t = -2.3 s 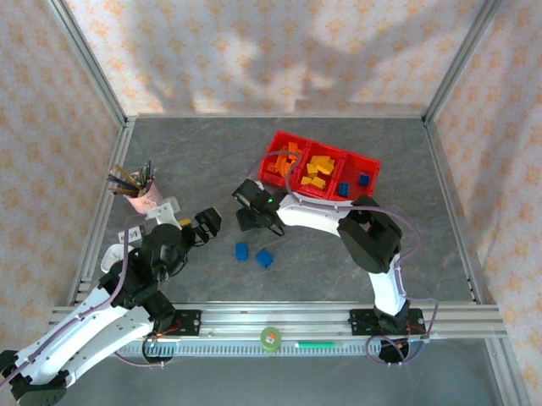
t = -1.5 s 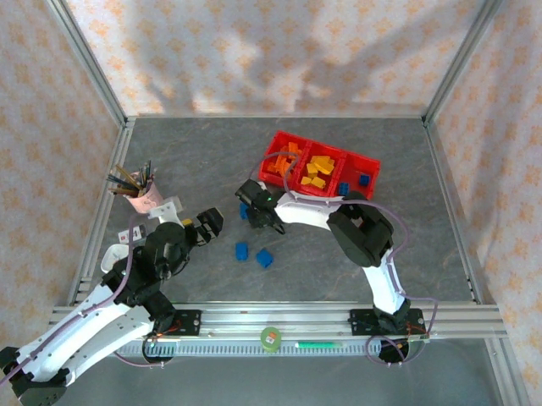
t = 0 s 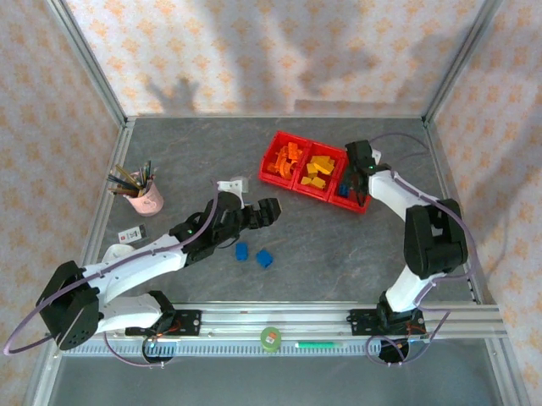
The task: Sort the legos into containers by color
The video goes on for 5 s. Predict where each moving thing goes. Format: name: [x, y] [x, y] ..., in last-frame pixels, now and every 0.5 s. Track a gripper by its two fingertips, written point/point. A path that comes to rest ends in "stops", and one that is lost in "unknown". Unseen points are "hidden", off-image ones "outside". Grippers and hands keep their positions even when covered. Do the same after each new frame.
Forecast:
blue lego brick: hidden [245, 211] [245, 211] hidden hidden hidden hidden hidden [356, 193] [358, 198] [358, 198]
robot's left gripper: [250, 206]/[276, 203] [248, 201]/[273, 198] [217, 209]/[243, 203] [194, 219]/[219, 210] [192, 221]/[216, 211] [193, 222]/[218, 212] [211, 218]/[237, 212] [247, 212]/[274, 211] [257, 209]/[284, 210] [248, 204]/[275, 204] [213, 215]/[241, 211]
robot's right gripper: [352, 177]/[364, 182] [341, 162]/[361, 170] [273, 196]/[297, 196] [237, 211]/[262, 208] [235, 208]/[251, 205] [242, 206]/[250, 205] [283, 187]/[292, 188] [353, 177]/[362, 181] [351, 168]/[365, 175] [326, 172]/[345, 178] [271, 213]/[293, 212]

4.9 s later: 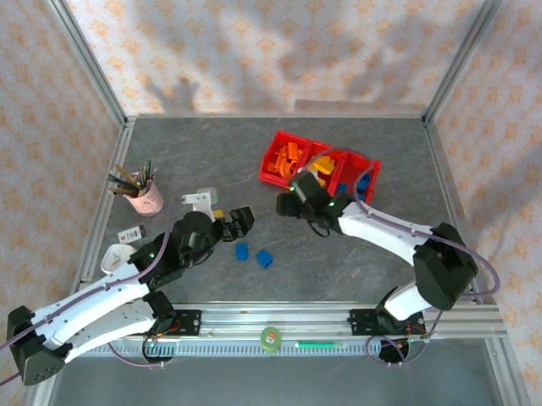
blue lego brick: [241, 251] [241, 251] [242, 252] [243, 253] [284, 228] [325, 202] [349, 187] stops
robot's left gripper: [220, 212]/[248, 209] [196, 222]/[224, 215] [180, 231]/[206, 220] [178, 233]/[204, 221] [187, 230]/[214, 220] [222, 219]/[250, 215] [235, 212]/[262, 208] [224, 207]/[251, 202] [205, 221]/[232, 216] [193, 231]/[220, 224] [193, 232]/[220, 224]
robot's right gripper: [283, 201]/[304, 202] [243, 231]/[267, 227] [230, 243]/[249, 238] [234, 243]/[244, 241] [251, 218]/[260, 217] [344, 172]/[352, 176] [350, 166]/[363, 171] [315, 168]/[335, 173] [264, 231]/[288, 225] [260, 259]/[279, 250] [261, 254]/[270, 250]

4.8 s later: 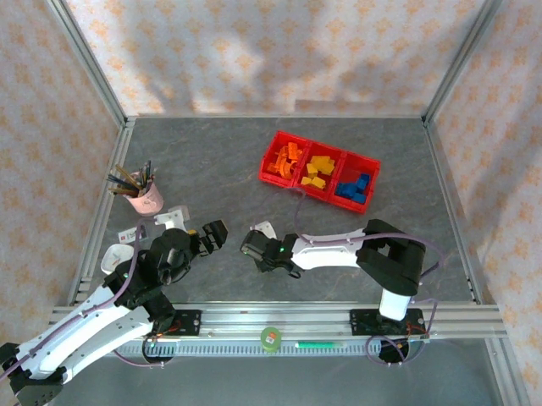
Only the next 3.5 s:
robot's left gripper: [193, 232]/[220, 224] [195, 232]/[222, 224] [215, 220]/[242, 215] [234, 209]/[261, 204] [219, 197]/[247, 192] [143, 197]/[173, 186] [152, 196]/[182, 190] [153, 191]/[183, 185]
robot's right gripper: [261, 255]/[273, 250] [264, 240]/[273, 237] [326, 185]/[335, 187] [359, 167]/[368, 172] [362, 148]/[389, 163] [389, 193]/[415, 210] [374, 186]/[401, 197] [372, 182]/[400, 192]

